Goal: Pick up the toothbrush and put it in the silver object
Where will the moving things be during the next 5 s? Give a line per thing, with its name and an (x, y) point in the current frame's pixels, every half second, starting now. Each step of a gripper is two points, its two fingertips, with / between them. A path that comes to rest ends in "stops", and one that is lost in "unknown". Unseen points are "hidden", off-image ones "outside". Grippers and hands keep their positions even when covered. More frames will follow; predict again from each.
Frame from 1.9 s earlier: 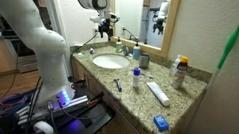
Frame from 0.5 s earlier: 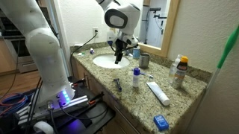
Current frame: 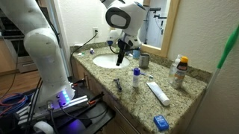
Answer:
gripper: (118, 66)/(119, 58) (129, 65)/(134, 57) (136, 60)/(142, 52) (144, 56)/(151, 48) (152, 51)/(157, 43) (147, 55)/(151, 48) (143, 64)/(148, 60) (142, 68)/(147, 63) (141, 75)/(146, 71) (141, 77)/(147, 74) (143, 77)/(147, 74)

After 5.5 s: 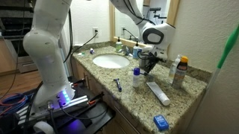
blue toothbrush: (143, 74) (144, 74) (155, 62) (158, 50) (160, 38) (163, 27) (158, 33) (154, 38) (149, 44) (148, 48) (146, 54)
gripper: (145, 76)/(147, 75) (146, 76)/(147, 76) (158, 63)/(159, 62) (160, 41)/(160, 41) (166, 23)/(167, 23) (166, 23)/(167, 23) (162, 31)/(162, 31) (159, 34)/(159, 34) (152, 40)/(153, 40) (151, 44)/(152, 44) (149, 51)/(150, 51)

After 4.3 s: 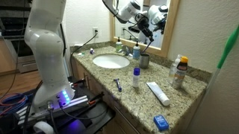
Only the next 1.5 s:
blue toothbrush: (149, 45) (146, 53) (146, 56) (145, 57)
gripper: (152, 41)/(153, 41) (150, 49)/(150, 49) (147, 50)/(151, 51) (144, 36)/(149, 35)

